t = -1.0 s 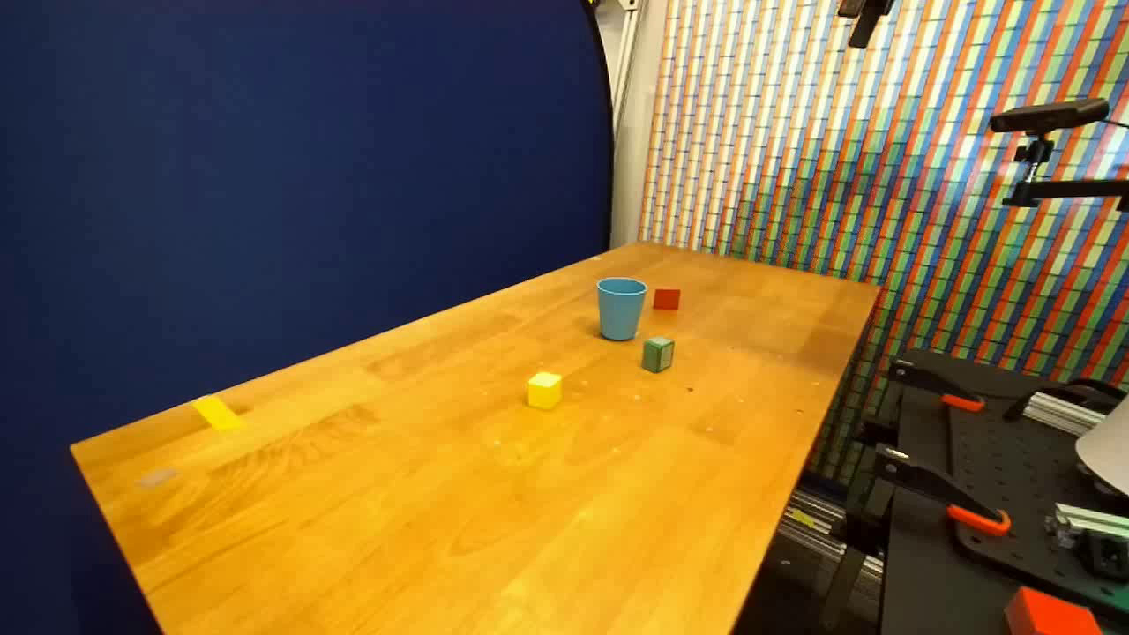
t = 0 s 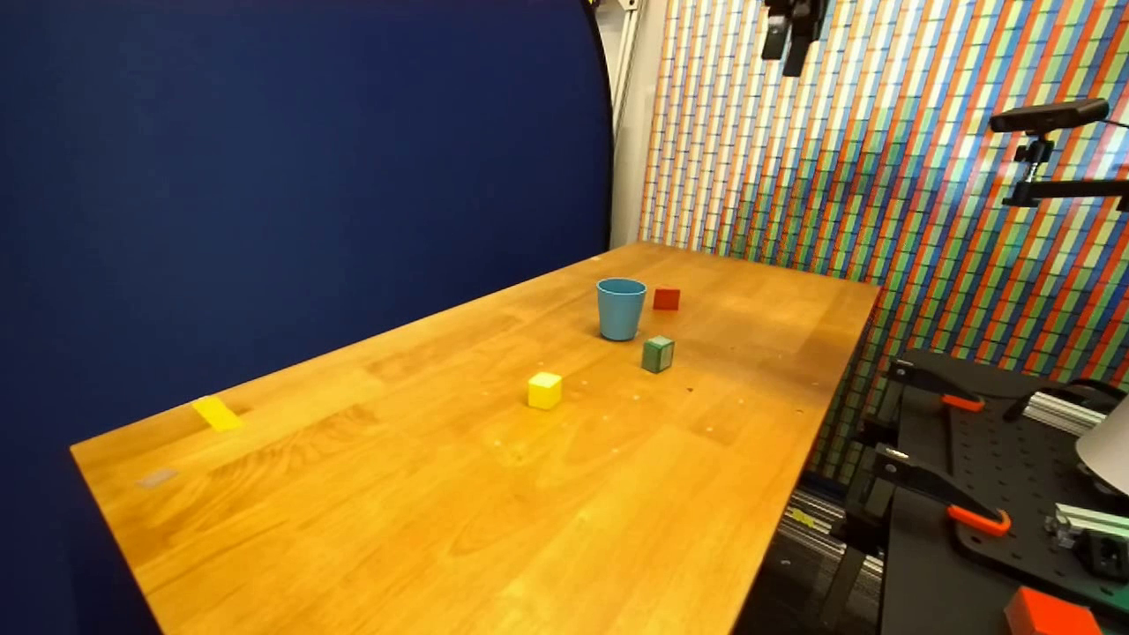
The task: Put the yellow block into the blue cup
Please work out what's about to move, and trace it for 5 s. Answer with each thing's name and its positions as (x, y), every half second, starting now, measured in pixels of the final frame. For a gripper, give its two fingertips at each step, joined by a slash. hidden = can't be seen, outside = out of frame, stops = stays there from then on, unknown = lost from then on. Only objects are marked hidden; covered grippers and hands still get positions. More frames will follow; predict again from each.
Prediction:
yellow block: (545, 390) (545, 390) (545, 390) (545, 390) (545, 390) (545, 390) (548, 391) (554, 390) (577, 357) (614, 271) (628, 230)
gripper: (791, 76)/(773, 62) (678, 167)/(661, 174) (578, 278)/(560, 300) (544, 345)/(522, 374) (536, 376)/(512, 411) (530, 357)/(500, 384) (571, 360)/(528, 391) (576, 386)/(540, 414) (578, 376)/(561, 387) (624, 273)/(606, 277) (638, 221)/(619, 222)

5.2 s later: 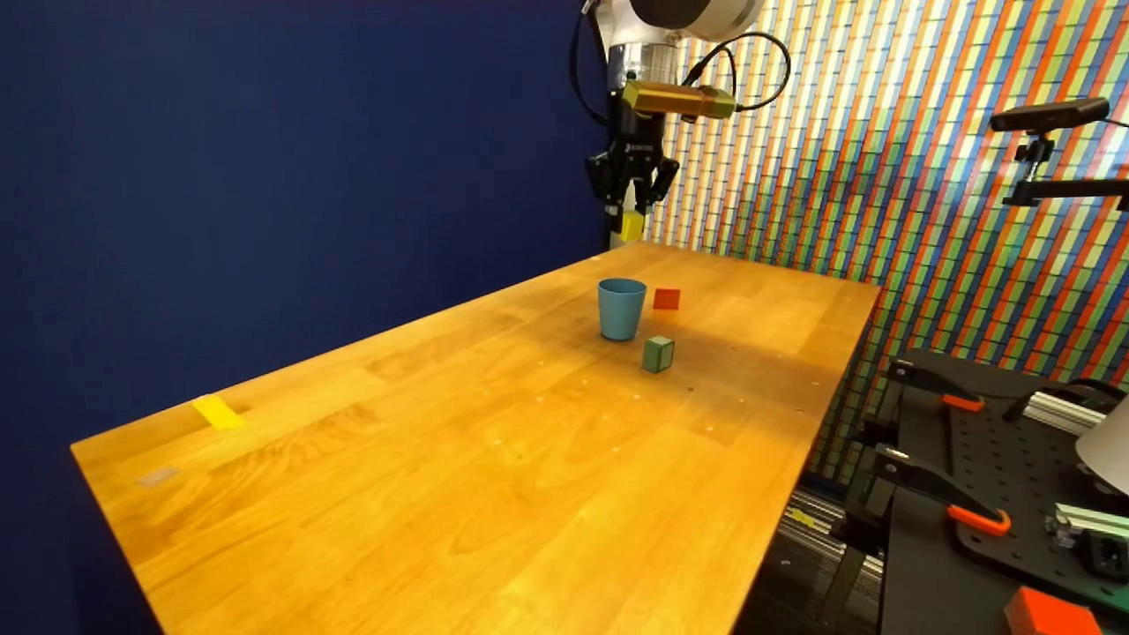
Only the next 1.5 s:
gripper: (637, 231)/(618, 232) (654, 254)/(619, 257) (664, 234)/(615, 235) (664, 235)/(615, 236)

